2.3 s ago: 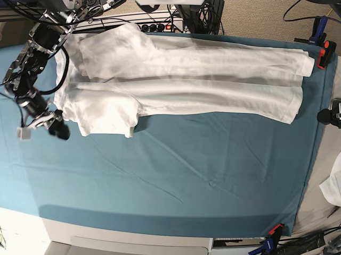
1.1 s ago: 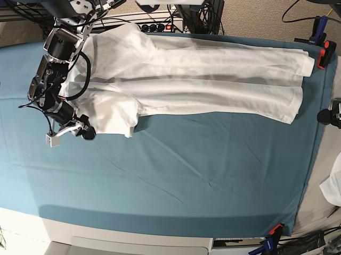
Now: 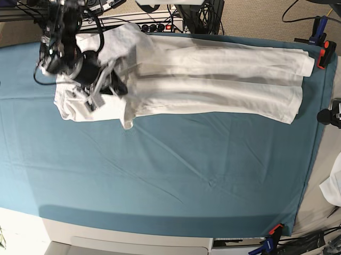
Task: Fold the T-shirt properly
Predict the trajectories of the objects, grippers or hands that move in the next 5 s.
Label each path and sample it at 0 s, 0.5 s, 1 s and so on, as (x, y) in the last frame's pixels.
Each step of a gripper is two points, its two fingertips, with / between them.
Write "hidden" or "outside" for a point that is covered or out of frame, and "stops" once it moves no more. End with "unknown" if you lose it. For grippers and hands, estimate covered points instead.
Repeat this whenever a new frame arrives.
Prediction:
white T-shirt: (175, 78) (175, 76) (175, 76) (175, 76) (175, 76) (175, 76) (175, 76) (162, 76) (147, 76) (139, 75) (137, 75)
robot's left gripper: (327, 123)/(320, 123) (327, 123)/(320, 123) (327, 123)/(320, 122) (318, 89)/(311, 89) (299, 95)/(293, 96) (296, 92)/(290, 91) (288, 86)/(287, 85) (246, 97)/(245, 96) (189, 82)/(189, 80) (166, 76)/(165, 75) (152, 73)/(152, 72)
robot's right gripper: (125, 86)/(124, 87) (128, 55)/(128, 56) (127, 57)/(118, 64) (104, 86)/(93, 90) (111, 85)/(100, 90) (111, 85)/(100, 90) (100, 88)/(88, 92) (69, 89)/(57, 88) (57, 87)/(46, 86) stops

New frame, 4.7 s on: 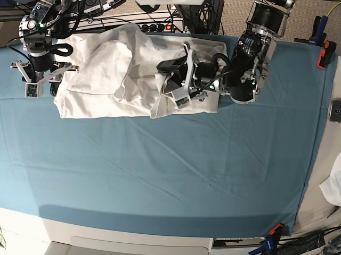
robot's left gripper: (161, 72)/(161, 70) (146, 81)/(143, 72) (178, 106)/(178, 105) (203, 88)/(202, 87) (192, 79)/(192, 78) (149, 47)/(149, 46) (166, 62)/(164, 56) (198, 77)/(193, 68) stops
robot's right gripper: (57, 88)/(46, 87) (57, 89)/(46, 88) (57, 89)/(45, 88) (57, 89)/(45, 89) (59, 90)/(47, 90) (59, 91)/(47, 90) (26, 94)/(15, 93) (31, 79)/(26, 73) (60, 78)/(56, 74) (74, 82)/(71, 79) (80, 73)/(72, 72)

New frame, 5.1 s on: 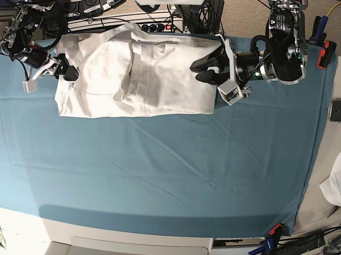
white T-shirt: (136, 74) (140, 75) (148, 76) (164, 81) (175, 82) (179, 82) (180, 82) (179, 82) stops
robot's left gripper: (199, 78)/(194, 69) (199, 79)/(194, 70) (202, 79)/(197, 70) (206, 77)/(201, 68) (206, 77)/(201, 68) (209, 74)/(204, 65) (214, 72)/(209, 64) (216, 78)/(211, 69) (218, 76)/(213, 68) (199, 68)/(199, 67) (172, 78)/(171, 78)
robot's right gripper: (79, 72)/(70, 72) (82, 75)/(81, 75) (123, 80)/(121, 81) (186, 90)/(184, 91) (202, 85)/(200, 86) (238, 67)/(230, 78) (229, 66)/(219, 77) (209, 71)/(198, 82) (213, 82)/(202, 94) (127, 112)/(127, 112) (124, 101)/(124, 101)

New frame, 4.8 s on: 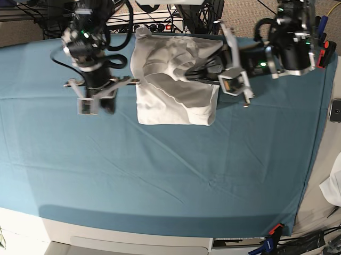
robot's left gripper: (188, 77)/(188, 76) (155, 75)/(155, 74) (167, 81)/(166, 80) (192, 74)/(191, 73) (215, 62)/(214, 62) (254, 84)/(253, 84) (276, 89)/(270, 85) (276, 89)/(269, 84) (271, 82)/(262, 76) (269, 82)/(261, 76) (264, 76)/(255, 70)
robot's right gripper: (118, 105)/(118, 105) (126, 102)/(125, 102) (149, 103)/(148, 103) (156, 101)/(155, 101) (156, 108)/(156, 108) (153, 110)/(153, 110) (134, 136)/(120, 137) (151, 122)/(144, 121) (140, 118)/(140, 118) (150, 120)/(142, 119) (151, 118)/(151, 118)

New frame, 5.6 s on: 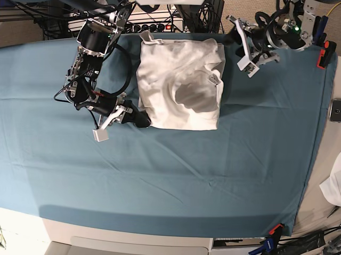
white T-shirt: (180, 84) (180, 84) (180, 83) (187, 89) (189, 90) (188, 88) (186, 86) stops
robot's left gripper: (235, 54)/(224, 45) (229, 57)/(218, 49) (217, 52)/(215, 50) (238, 86)/(236, 85) (242, 114)/(240, 113) (228, 124)/(226, 123) (227, 127)/(223, 125) (266, 147)/(265, 146) (228, 117)/(228, 116) (205, 116)/(205, 116) (225, 123)/(225, 122)
robot's right gripper: (152, 118)/(151, 118) (152, 118)/(151, 118) (151, 117)/(150, 117) (145, 109)/(144, 109) (142, 75)/(141, 75) (141, 47)/(140, 47) (147, 44)/(144, 45) (131, 70)/(125, 72) (147, 81)/(147, 81) (149, 62)/(149, 62) (149, 56)/(149, 56)

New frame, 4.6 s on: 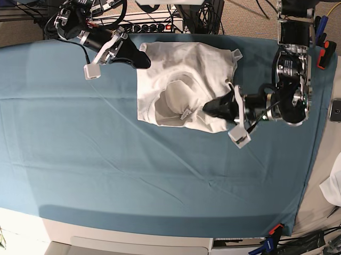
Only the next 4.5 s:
robot's left gripper: (207, 113)/(207, 113) (230, 126)/(229, 125) (270, 139)/(269, 139) (232, 114)/(231, 114) (212, 75)/(212, 75) (222, 70)/(222, 69) (228, 68)/(228, 68) (297, 99)/(297, 99) (311, 48)/(311, 48) (305, 26)/(305, 26)
robot's right gripper: (150, 60)/(150, 61) (147, 52)/(147, 52) (132, 65)/(132, 65) (120, 103)/(120, 103) (170, 96)/(170, 96) (171, 119)/(171, 119) (158, 126)/(158, 126) (122, 133)/(122, 133) (69, 86)/(69, 86) (82, 14)/(82, 14)

